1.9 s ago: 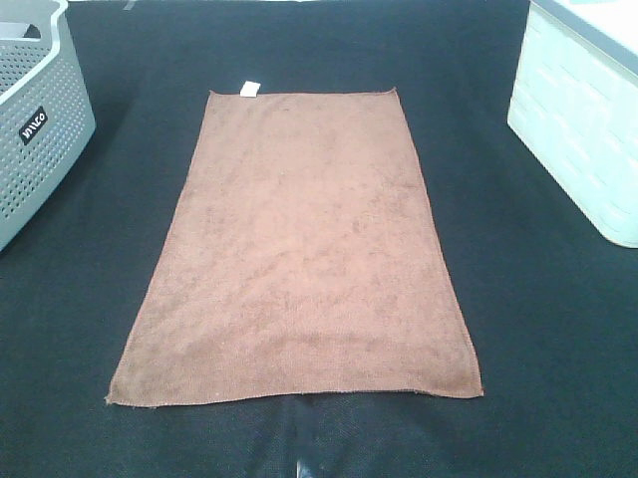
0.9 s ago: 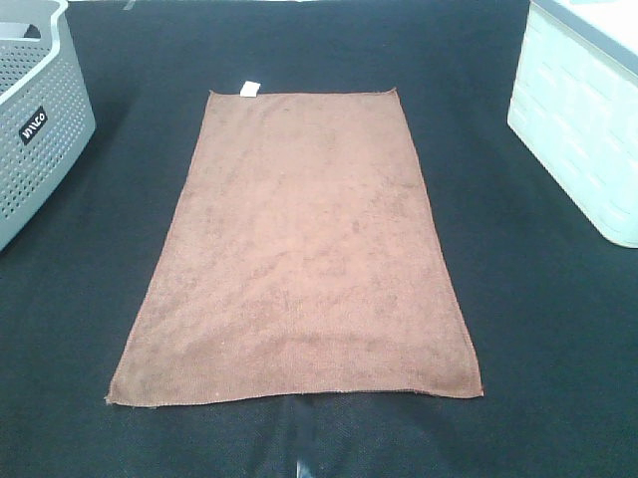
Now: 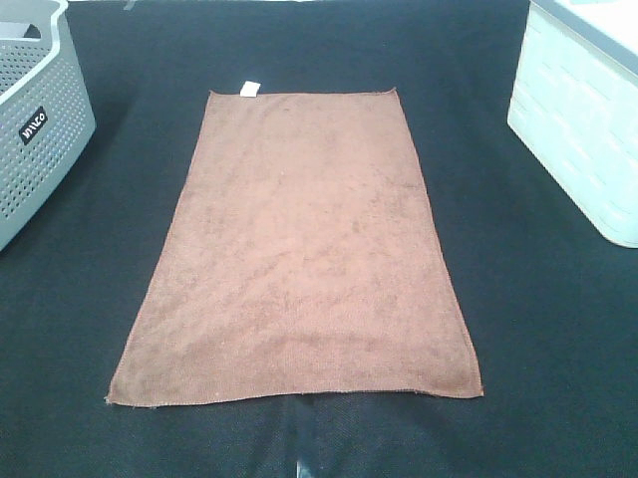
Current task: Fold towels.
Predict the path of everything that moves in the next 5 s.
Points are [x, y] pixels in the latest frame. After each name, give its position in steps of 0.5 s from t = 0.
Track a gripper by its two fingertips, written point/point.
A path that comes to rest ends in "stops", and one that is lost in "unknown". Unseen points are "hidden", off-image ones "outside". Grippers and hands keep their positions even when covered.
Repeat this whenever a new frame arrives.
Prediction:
left gripper: outside outside outside outside outside outside outside [99, 325]/[36, 356] [130, 328]/[75, 354] [163, 331]/[118, 352] [189, 336]/[155, 352]
right gripper: outside outside outside outside outside outside outside [502, 330]/[578, 361] [471, 334]/[538, 361] [437, 338]/[494, 362] [411, 344]/[455, 364]

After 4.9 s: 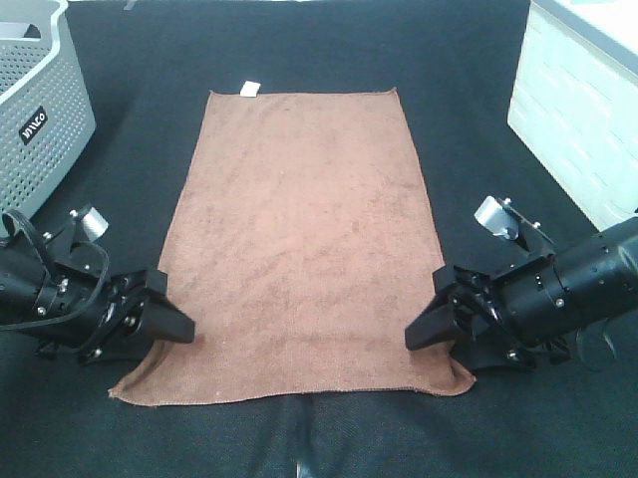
brown towel: [299, 257] [298, 258] [293, 273] [285, 298] [289, 247] [290, 205] [287, 182] [288, 174] stops
left gripper: [192, 334]/[155, 351] [169, 351]/[157, 359] [134, 381]/[130, 390] [108, 417]/[104, 427] [140, 295]/[136, 303] [178, 176]/[174, 183] [193, 116]/[188, 122] [201, 115]/[195, 120] [211, 116]/[201, 120] [213, 136]/[178, 141] [204, 164]/[146, 172]
right gripper: [408, 342]/[457, 362] [429, 361]/[446, 371] [450, 380]/[456, 388] [467, 407]/[473, 417] [453, 269]/[459, 278] [427, 147]/[433, 152] [396, 110]/[401, 115] [393, 111]/[399, 115] [386, 114]/[397, 116] [388, 126]/[417, 127] [398, 143]/[441, 148]

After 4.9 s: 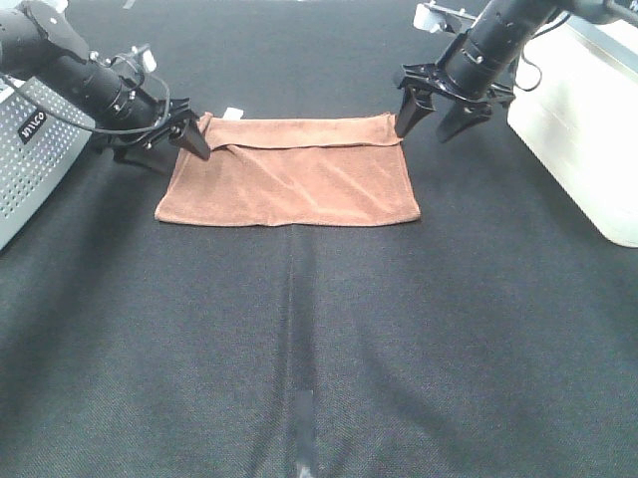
brown towel: [289, 172] [289, 172] [289, 172] [290, 172] [292, 171] [289, 174] [287, 196] [284, 210] [282, 196] [281, 187] [281, 189]
left gripper: [207, 157]/[148, 164] [194, 181]/[140, 193] [181, 205]/[133, 222] [187, 206]/[158, 217] [193, 207]/[183, 212] [176, 208]/[171, 212] [161, 221]/[155, 225] [151, 223]/[145, 227] [161, 186]/[155, 190] [175, 163]/[154, 171] [194, 173]/[137, 188]
right gripper: [399, 135]/[442, 139] [396, 163]/[439, 171] [394, 190]/[437, 202] [391, 194]/[417, 201] [388, 198]/[398, 200] [400, 190]/[407, 193] [410, 204]/[418, 208] [416, 210]/[424, 213] [403, 182]/[411, 185] [389, 167]/[411, 173] [377, 171]/[432, 185]

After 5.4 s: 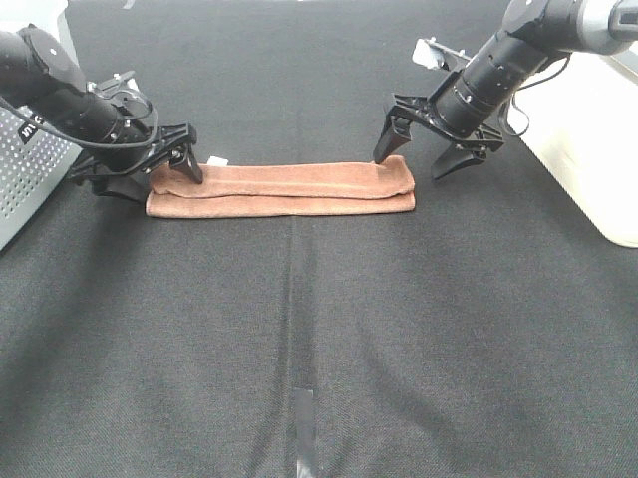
brown towel: [281, 189] [282, 188] [243, 177] [244, 170] [284, 170] [296, 184] stops
left gripper: [200, 181]/[145, 200] [189, 186]/[167, 193] [146, 152]/[139, 155] [190, 129]/[182, 133] [300, 126]/[292, 131] [349, 121]/[300, 153] [258, 61]/[208, 93] [227, 70]/[178, 98] [223, 76]/[173, 101] [219, 85]/[167, 106] outside
right gripper: [376, 161]/[435, 177] [376, 163]/[435, 180] [379, 151]/[439, 170] [382, 137]/[442, 157] [383, 128]/[444, 148] [371, 123]/[431, 147] [282, 99]/[333, 139] [270, 141]/[309, 179] [301, 150]/[347, 177] [354, 151]/[406, 173] [440, 128]/[490, 134]

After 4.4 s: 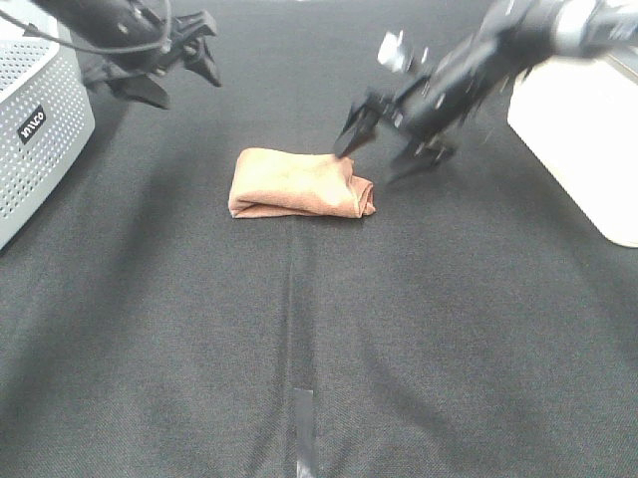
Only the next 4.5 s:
right gripper: [337, 155]/[389, 181] [423, 133]/[473, 142] [509, 110]/[558, 102] [566, 95]/[614, 76] outside outside outside outside outside outside

